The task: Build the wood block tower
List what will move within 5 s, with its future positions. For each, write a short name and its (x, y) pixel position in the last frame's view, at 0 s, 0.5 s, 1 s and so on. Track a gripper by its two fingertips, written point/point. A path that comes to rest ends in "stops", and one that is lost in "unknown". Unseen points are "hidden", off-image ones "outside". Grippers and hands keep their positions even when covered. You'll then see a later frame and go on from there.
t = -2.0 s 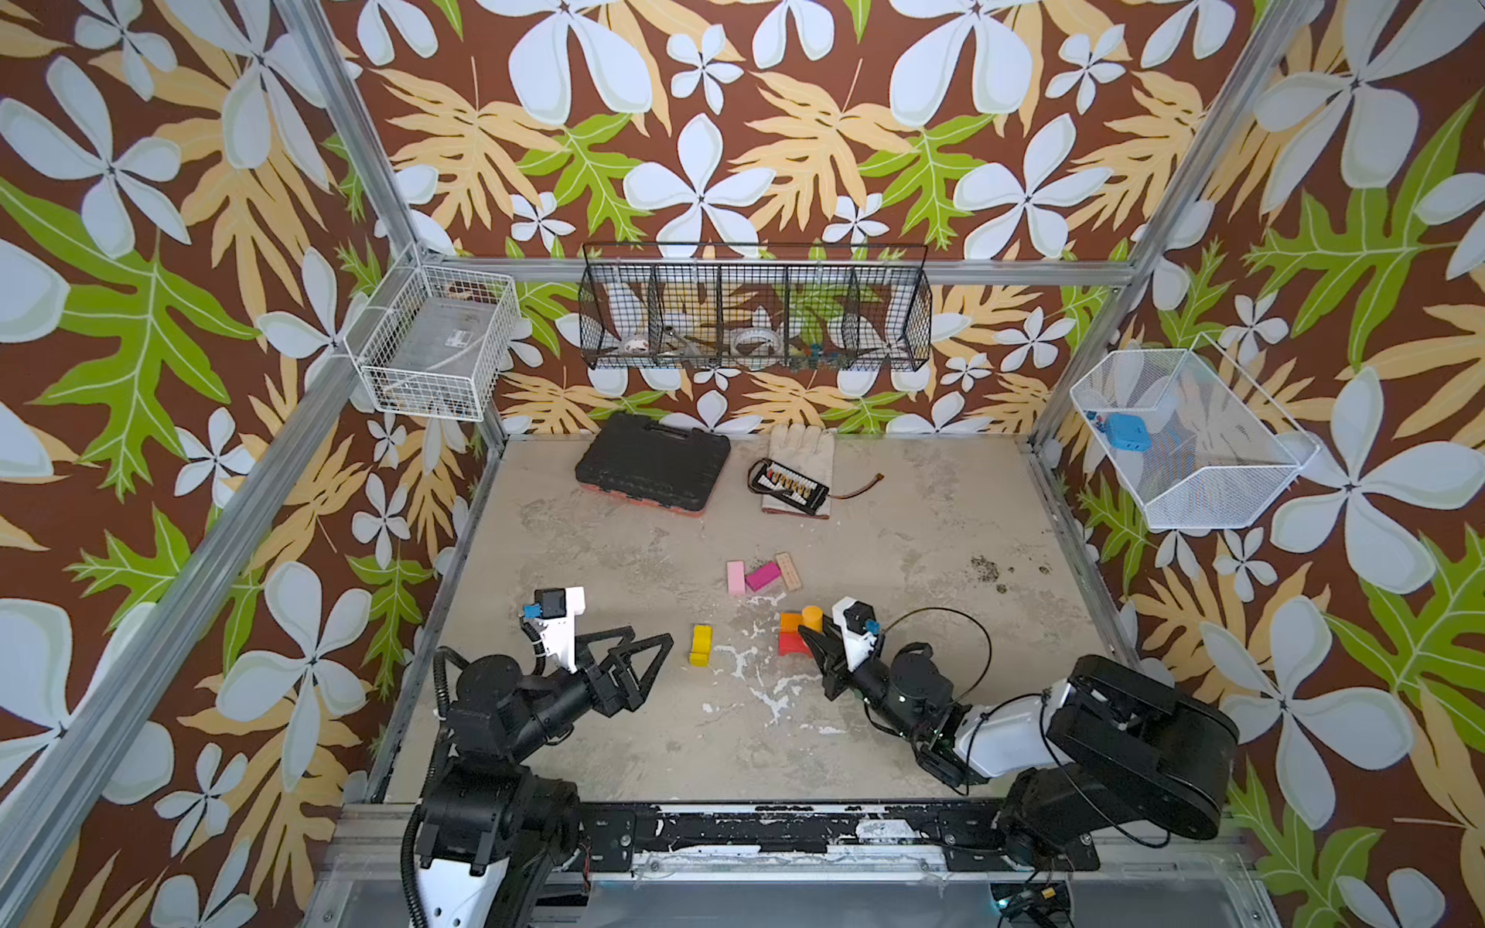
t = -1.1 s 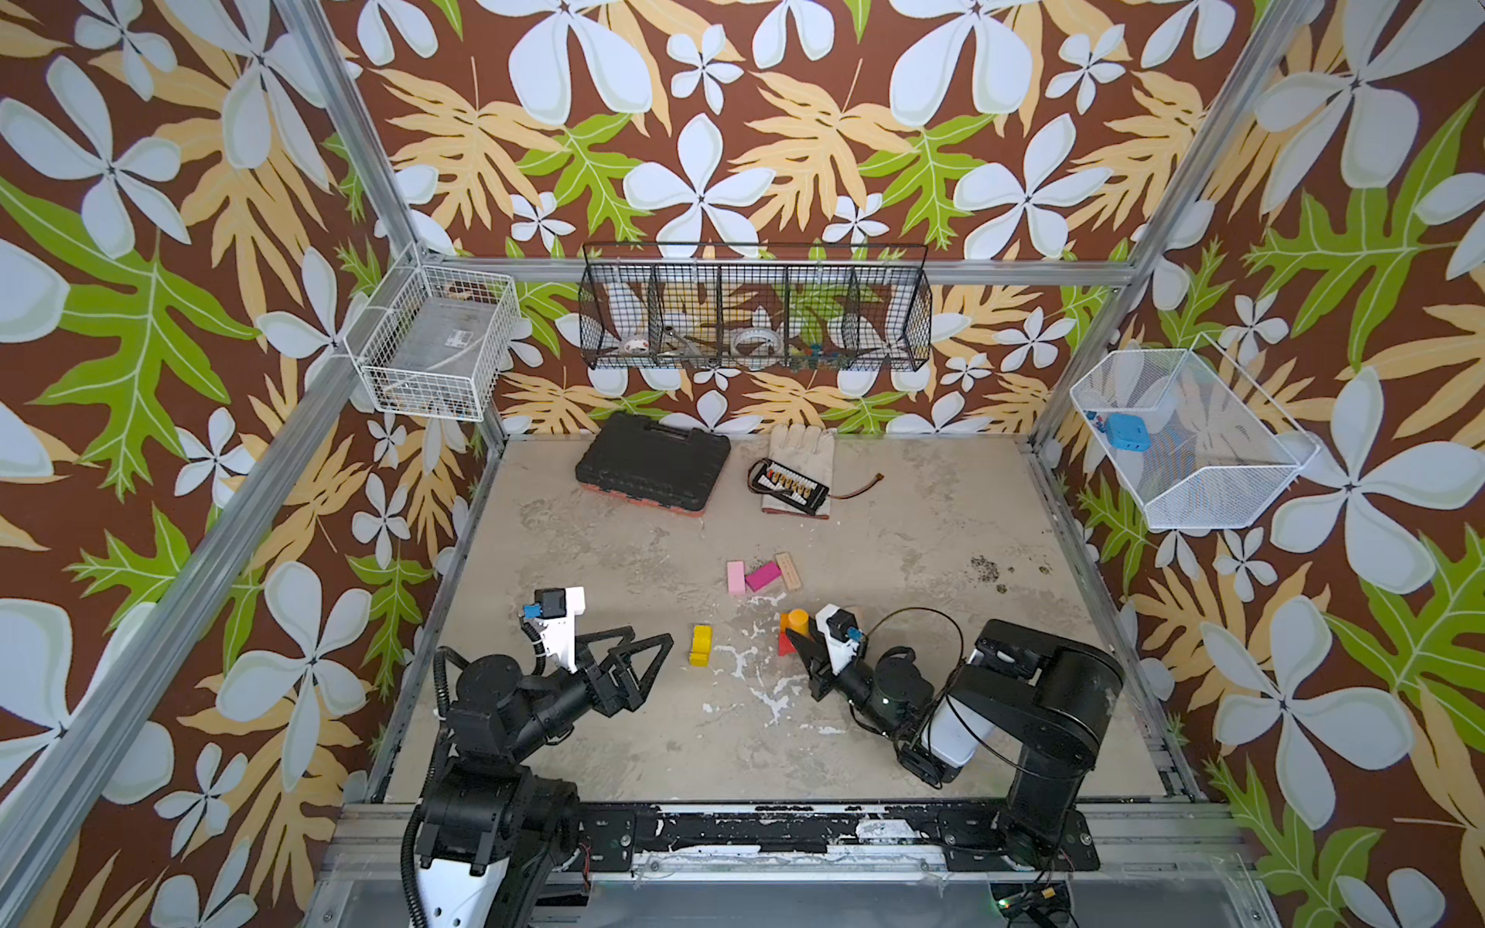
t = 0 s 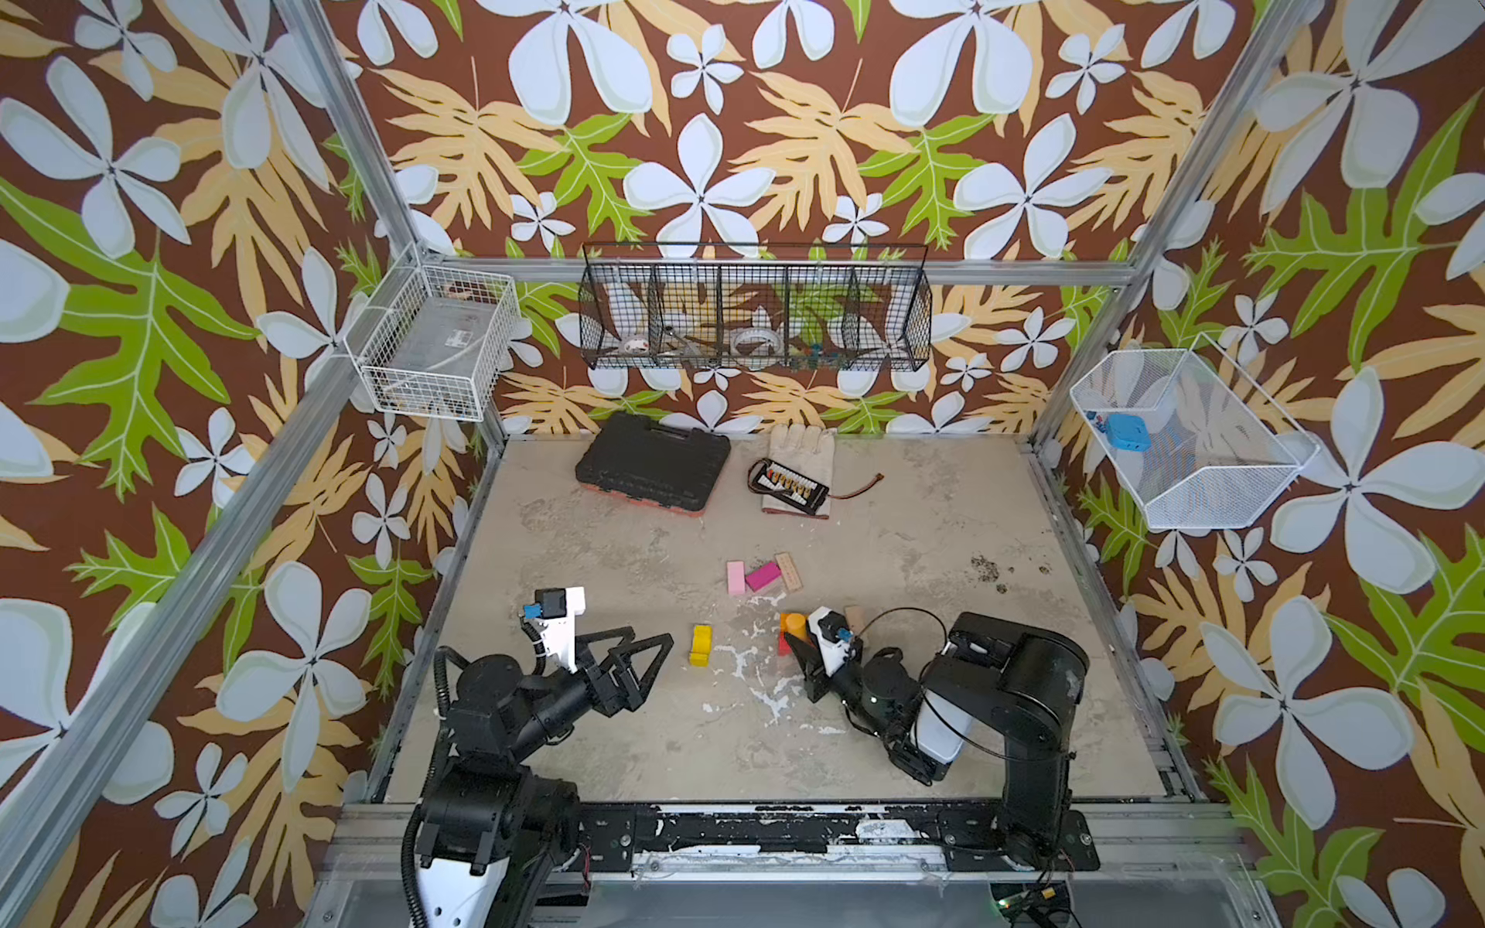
robot's right gripper: (787, 634)/(796, 627) (783, 638)/(803, 623) (785, 631)/(799, 620) (784, 623)/(796, 615) (782, 625)/(800, 613) (782, 622)/(801, 610) (781, 619)/(800, 607) (779, 613)/(799, 601) (775, 615)/(804, 596) (834, 586)/(875, 580) (858, 626)/(902, 626)

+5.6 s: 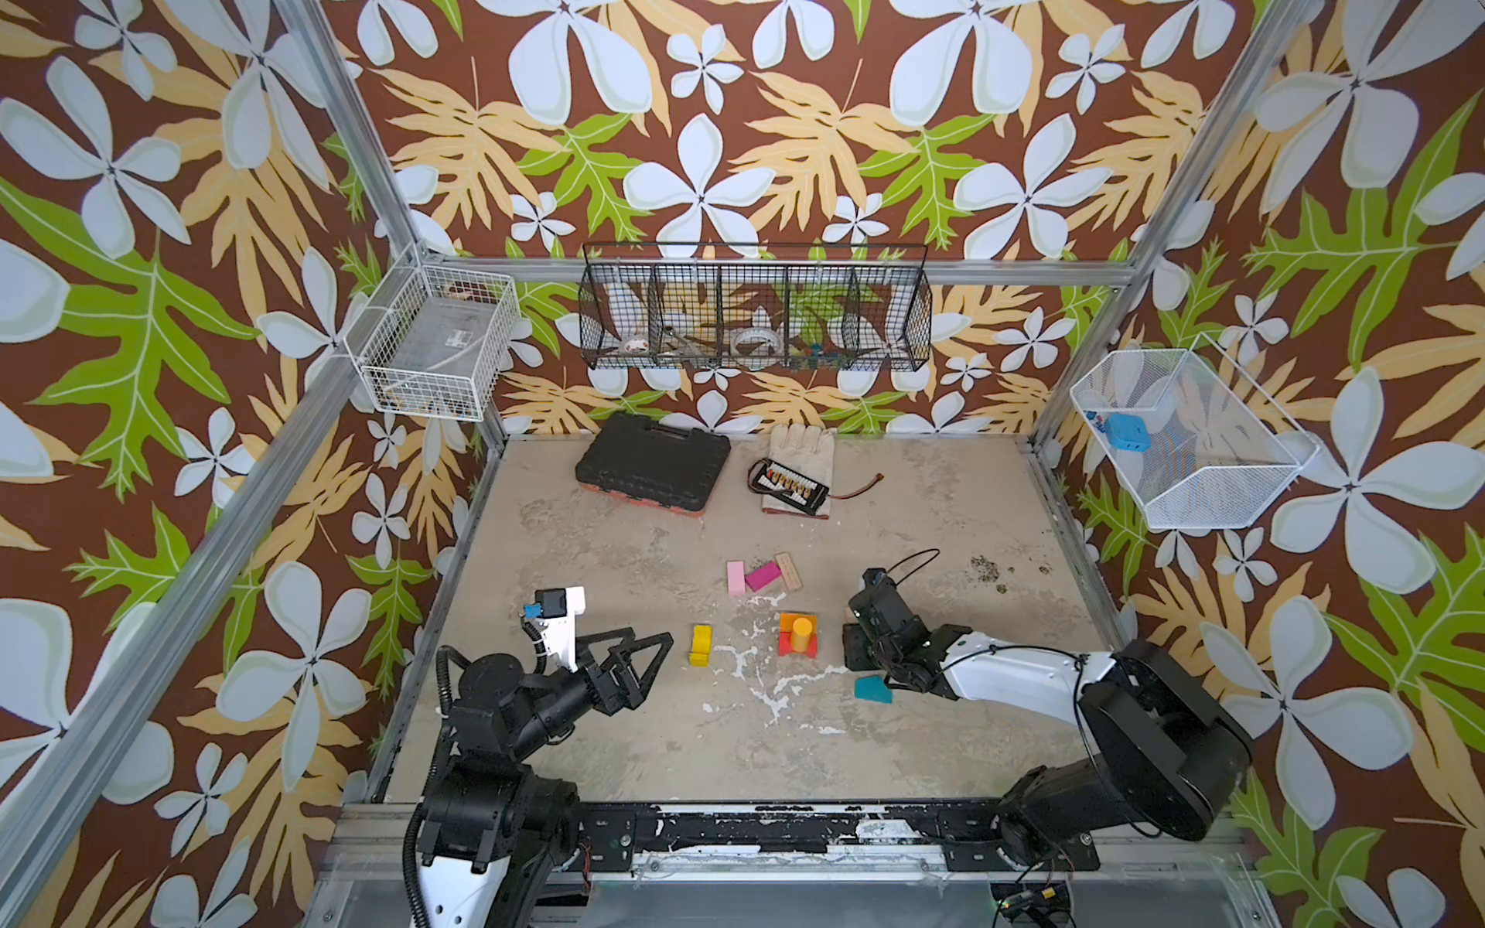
natural wood plank block: (851, 624) hidden (851, 624) (835, 596) (808, 571) (831, 568) (861, 579) (858, 594) hidden (849, 603) (849, 603)
robot's right gripper: (844, 640)/(873, 639) (844, 633)/(862, 632) (853, 635)/(864, 635) (831, 609)/(841, 607) (810, 577)/(820, 568) (834, 580)/(843, 573) (857, 593)/(866, 591) (845, 610)/(854, 607) (847, 625)/(877, 614) (857, 618)/(888, 611) (856, 593)/(898, 598)

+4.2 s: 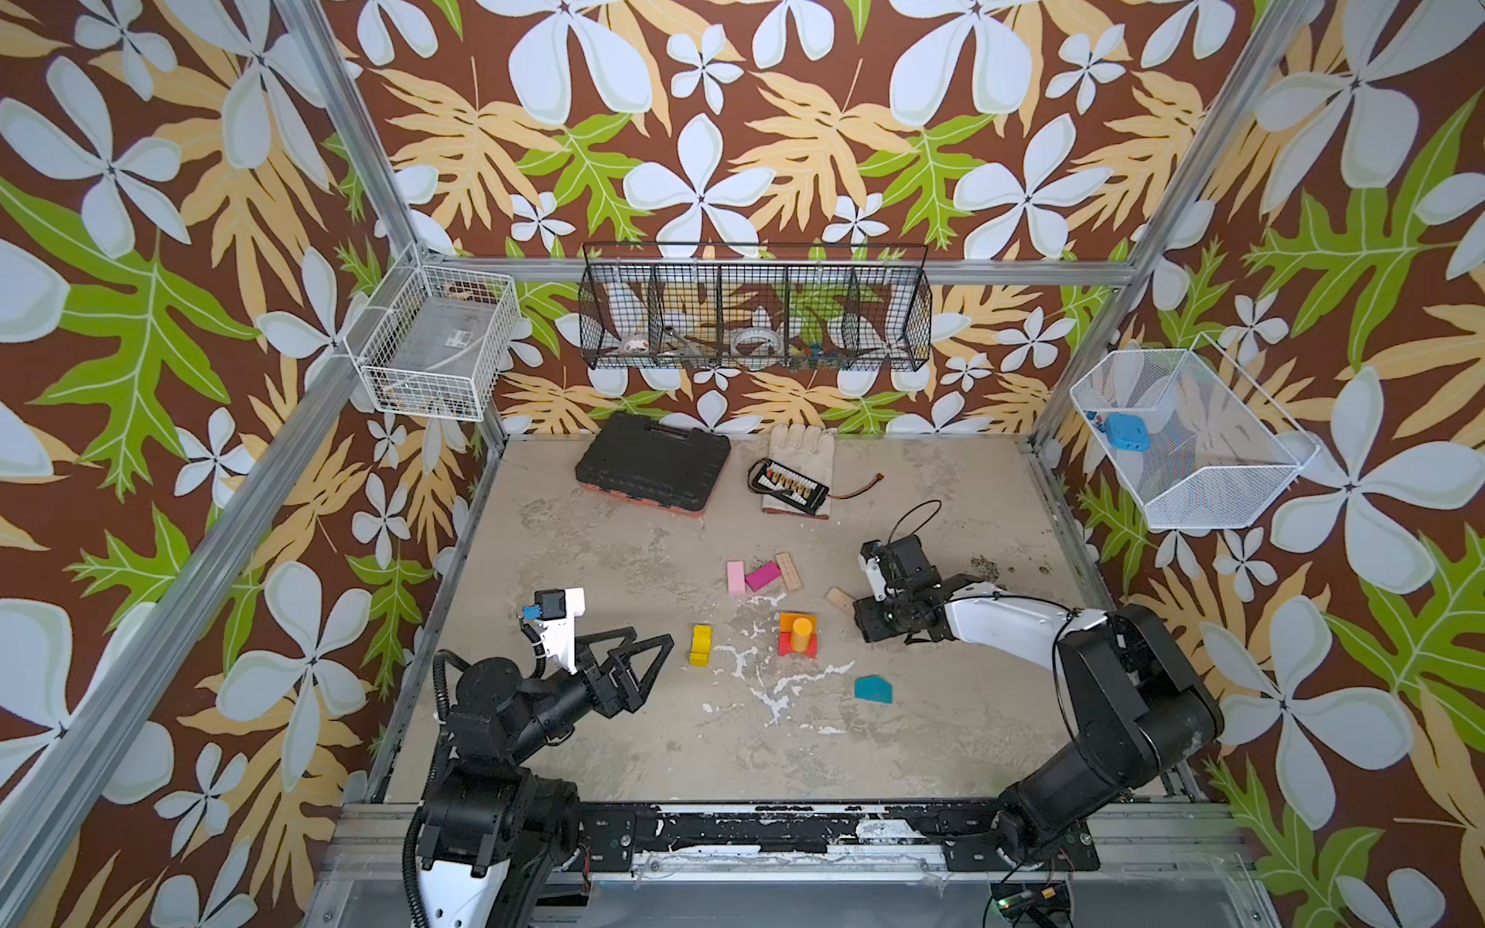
robot's right gripper: (856, 622)/(887, 613) (853, 615)/(886, 609) (849, 561)/(894, 574) (829, 577)/(883, 594) (826, 588)/(878, 605) (826, 598)/(876, 614) (832, 600)/(872, 612) (816, 573)/(860, 583) (773, 596)/(819, 599) (776, 611)/(822, 613) (774, 617)/(822, 618)

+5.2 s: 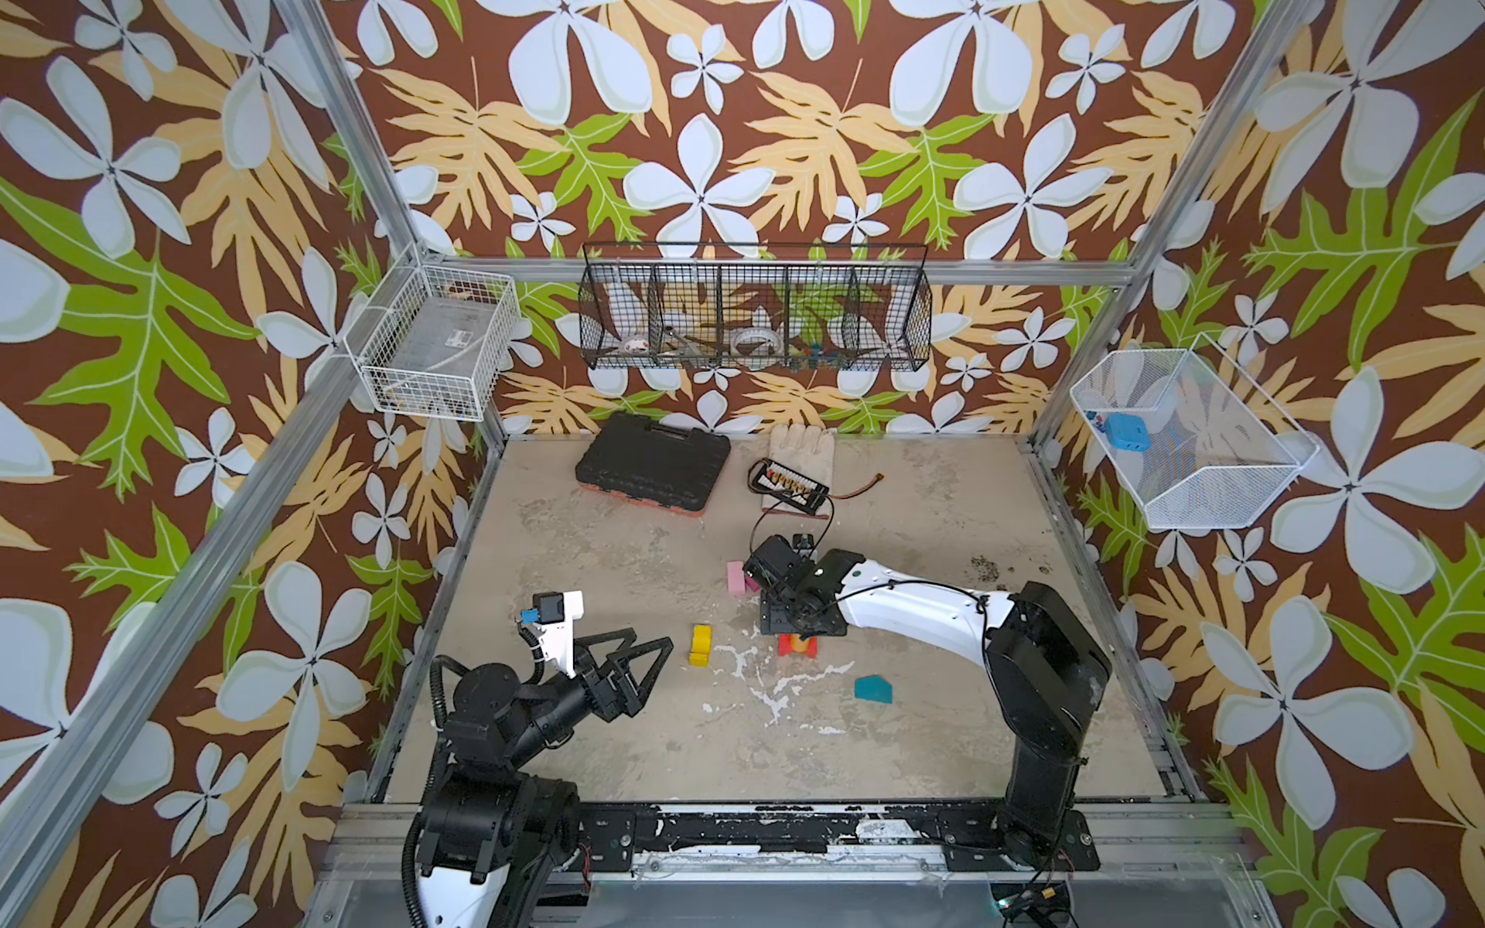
robot's right gripper: (773, 617)/(822, 618) (762, 598)/(819, 600) (788, 567)/(826, 569) (791, 587)/(823, 587) (788, 596)/(820, 596) (791, 598)/(822, 598) (794, 601)/(825, 602) (798, 596)/(830, 597) (808, 599)/(840, 601) (814, 604)/(846, 606) (802, 573)/(838, 575)

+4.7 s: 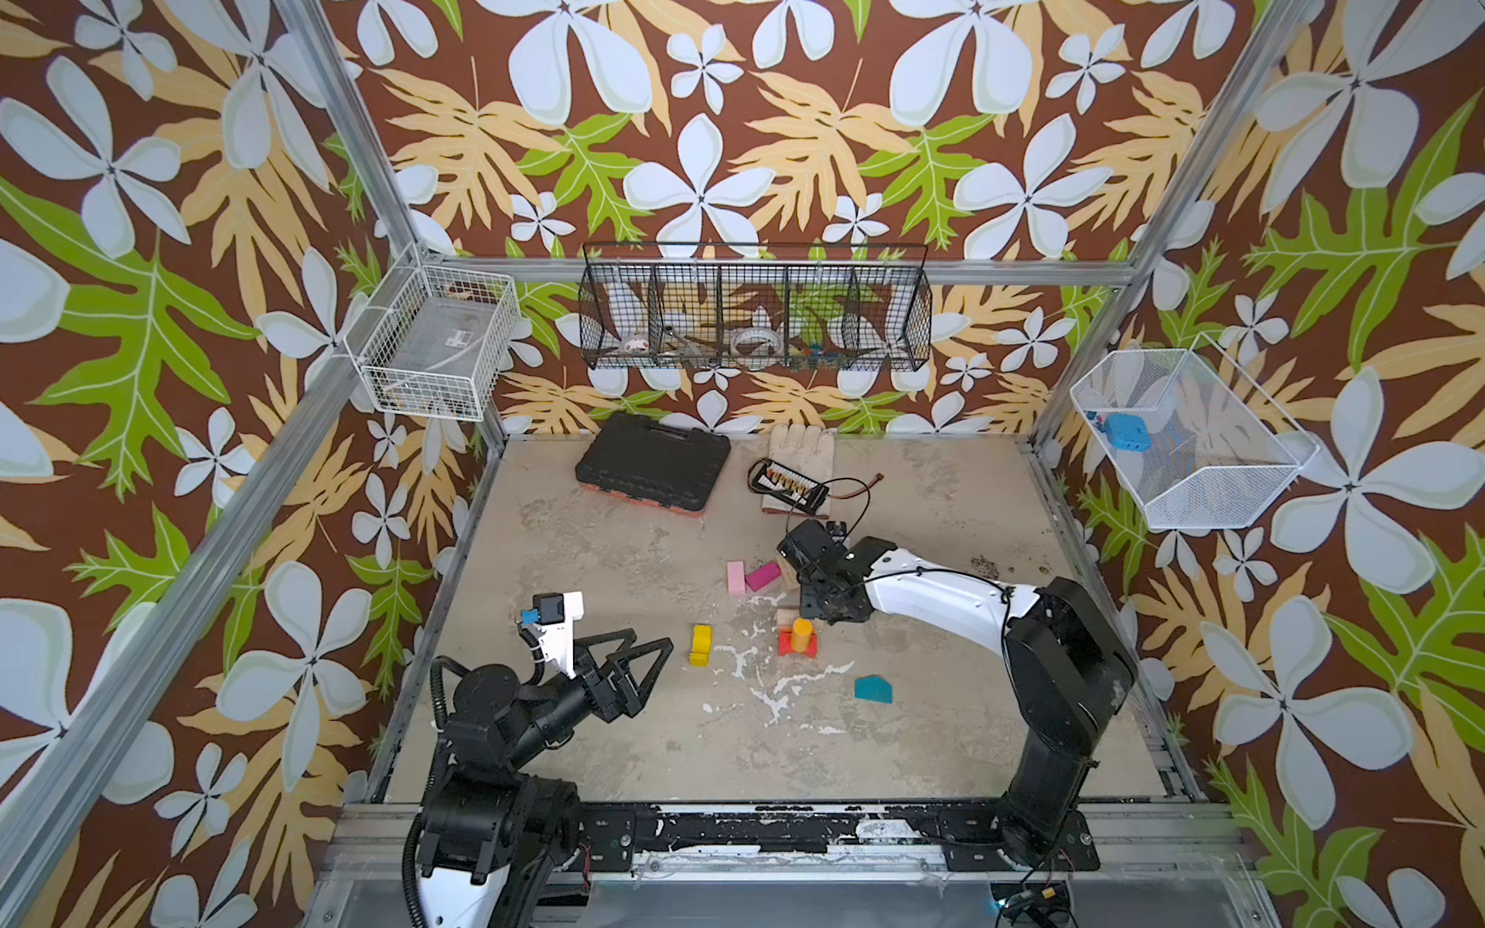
robot's right gripper: (813, 602)/(845, 604) (786, 534)/(832, 534) (754, 542)/(799, 529) (746, 575)/(790, 557) (747, 585)/(790, 566) (748, 585)/(788, 566) (740, 590)/(785, 568) (738, 588)/(781, 566) (757, 585)/(792, 568) (772, 587)/(791, 578) (779, 581)/(785, 578)

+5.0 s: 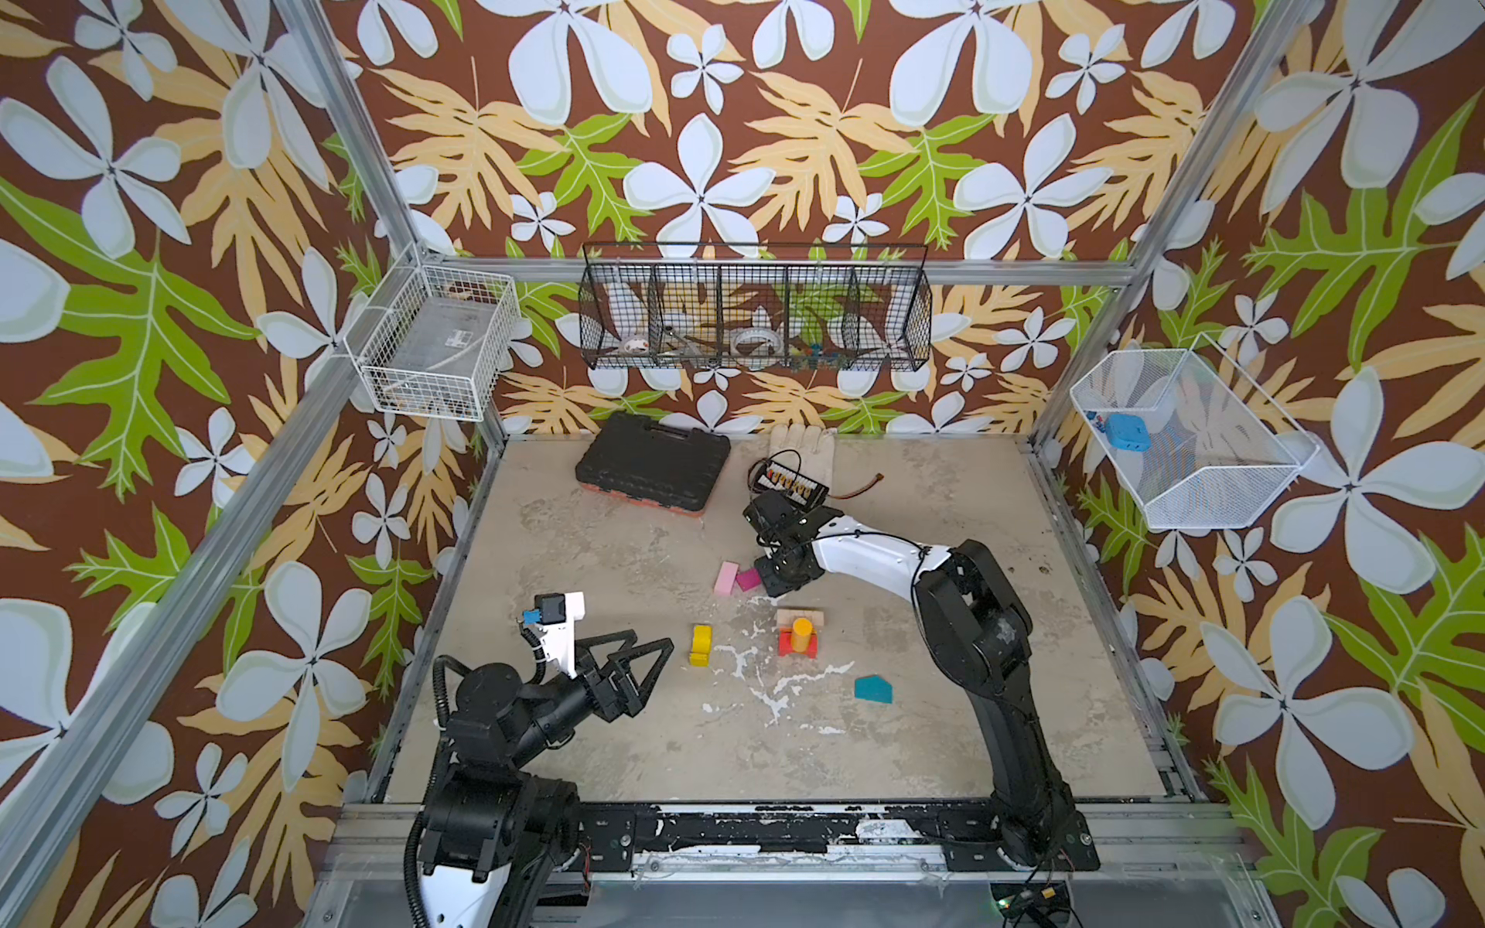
robot's right gripper: (779, 581)/(785, 578) (801, 560)/(807, 559) (850, 571)/(858, 570) (836, 616)/(843, 616) (829, 630)/(837, 630) (822, 633)/(829, 633) (819, 633)/(827, 633) (819, 632)/(826, 632) (815, 632)/(827, 632) (810, 632)/(830, 632) (817, 621)/(843, 620)

